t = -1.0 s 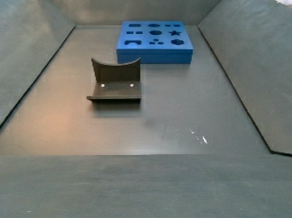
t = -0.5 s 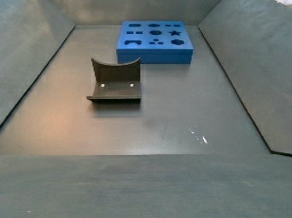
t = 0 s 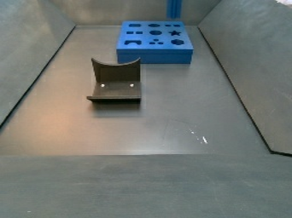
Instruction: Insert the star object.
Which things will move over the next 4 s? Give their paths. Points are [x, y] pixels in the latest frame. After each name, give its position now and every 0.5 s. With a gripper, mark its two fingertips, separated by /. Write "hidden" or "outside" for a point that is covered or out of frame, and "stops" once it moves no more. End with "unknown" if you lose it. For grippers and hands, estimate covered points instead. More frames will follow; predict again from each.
blue star peg: [174, 5] [177, 12] [176, 16] [176, 19] [177, 20] [176, 22] [177, 24] [177, 25] [176, 27]
robot gripper: outside outside [168, 2]/[186, 3] [170, 3]/[186, 4] [172, 4]/[186, 6] [172, 6]/[185, 10] [174, 9]/[185, 13] [176, 10]/[185, 15] [174, 14]/[184, 19]

